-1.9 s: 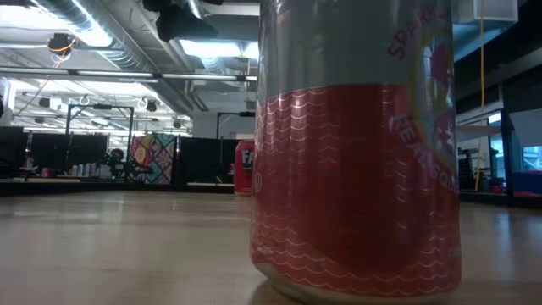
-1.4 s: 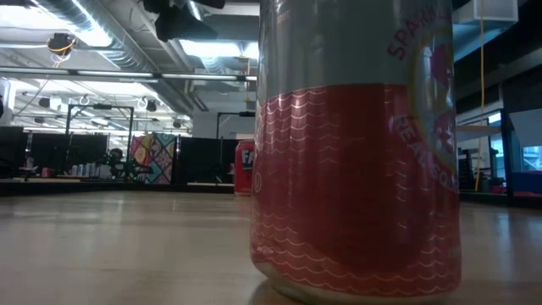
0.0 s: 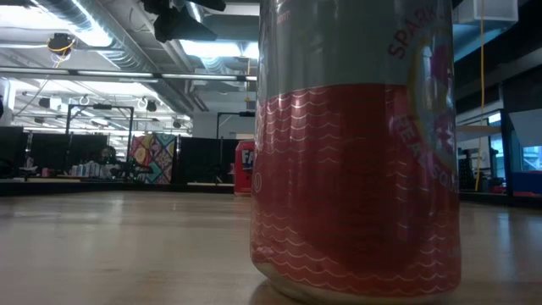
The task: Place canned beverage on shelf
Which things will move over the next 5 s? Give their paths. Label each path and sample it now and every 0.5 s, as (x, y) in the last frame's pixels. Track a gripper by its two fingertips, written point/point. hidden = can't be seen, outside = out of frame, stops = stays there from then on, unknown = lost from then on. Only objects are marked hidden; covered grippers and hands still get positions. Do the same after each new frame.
pink and white sparkling water can: (356, 140) (356, 140) (356, 140) (356, 140) (356, 140) (356, 140) (357, 138) (382, 136) (362, 131) (369, 38) (372, 14)
left gripper: (217, 36)/(226, 8) (217, 36)/(226, 5) (220, 31)/(225, 0) (205, 0)/(233, 0) (168, 58)/(220, 0) (191, 150)/(239, 3) (230, 147)/(275, 38) (238, 142)/(296, 44) (235, 146)/(291, 44) outside outside
right gripper: outside outside outside outside outside (423, 0)/(440, 15) (398, 0)/(419, 34) (394, 0)/(428, 8) (356, 25)/(390, 59) (362, 7)/(387, 17) (365, 0)/(387, 11)

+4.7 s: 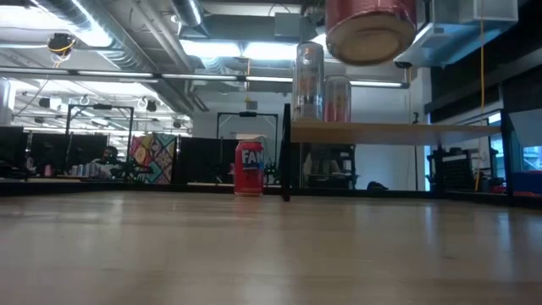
pink and white sparkling water can: (371, 0) (373, 24) (364, 61) (348, 76) (344, 87) stops
left gripper: outside outside (231, 3)/(246, 0) (233, 15)/(246, 0) (236, 15)/(247, 0) (236, 15)/(247, 0) (237, 16)/(248, 0) (238, 18)/(249, 0) (240, 60)/(254, 46) (242, 103)/(258, 92) (243, 138)/(262, 130)
right gripper: (364, 0)/(385, 0) (366, 0)/(388, 19) (354, 47)/(376, 56) (341, 64)/(360, 71) (337, 78)/(356, 83) (337, 80)/(357, 86) (339, 50)/(359, 57) (343, 0)/(362, 10) (356, 5)/(367, 20) (370, 10)/(372, 31) (380, 14)/(376, 39)

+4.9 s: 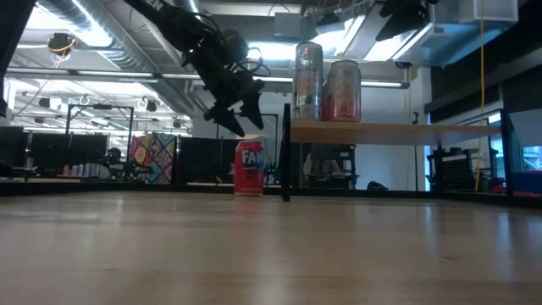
red Fanta can: (249, 169) (249, 169) (246, 165) (239, 111) (239, 28) (245, 14) (270, 16) (321, 4) (362, 19) (376, 58) (378, 79)
left gripper: (243, 136)/(262, 129) (241, 146)/(261, 141) (236, 149)/(258, 148) (226, 97)/(247, 87) (220, 21)/(239, 2) (224, 9)/(244, 0) (225, 14)/(246, 0) outside outside outside outside
right gripper: (380, 14)/(376, 39) (380, 14)/(376, 39) (379, 13)/(376, 40) (356, 7)/(352, 34) (300, 0)/(294, 24) (264, 0)/(259, 26) (276, 0)/(275, 22) (313, 0)/(321, 4) (354, 9)/(367, 22) (367, 50)/(381, 62) (368, 74)/(383, 85)

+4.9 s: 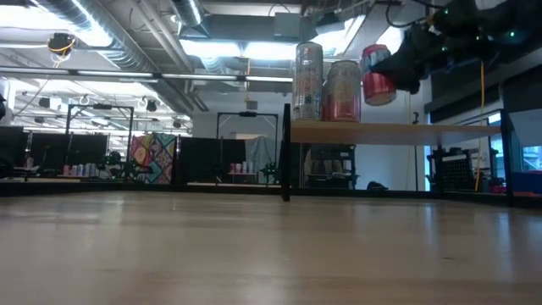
red Fanta can: (379, 75) (373, 96) stops
right gripper: (369, 69)/(384, 80) (363, 94)/(379, 102) (361, 98)/(377, 105) (368, 80)/(383, 91) (380, 44)/(383, 59) (396, 3)/(399, 34) (457, 0)/(453, 7) (528, 49)/(520, 61) (540, 86)/(540, 99) (540, 109)/(540, 121) (540, 124)/(540, 132)

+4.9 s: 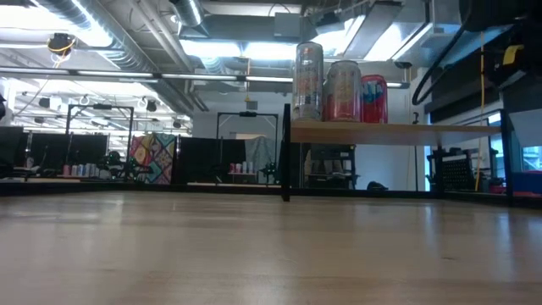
red Fanta can: hidden hidden (512, 155) (509, 158) (502, 159) (494, 159) (494, 159) (492, 160) (490, 160) (489, 160) (489, 150)
right gripper: (540, 123)/(540, 131) (540, 127)/(540, 136) (528, 121)/(518, 128) (517, 120)/(502, 125) (501, 115)/(487, 121) (482, 88)/(468, 100) (507, 54)/(489, 86) (513, 78)/(495, 103) (514, 118)/(497, 127) (488, 142)/(485, 146) (468, 141)/(475, 145)

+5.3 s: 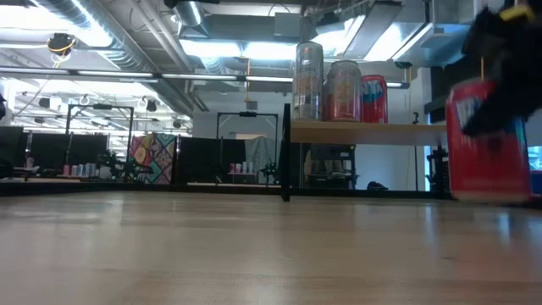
red Fanta can: (488, 141) (461, 64) (435, 55) (405, 66) (389, 85) (384, 91) stops
right gripper: (462, 131)/(471, 136) (436, 55)/(457, 66) (413, 47)/(437, 56) (385, 60)/(410, 66) (370, 82)/(395, 85) (363, 89)/(394, 91) (368, 59)/(389, 71) outside outside outside outside

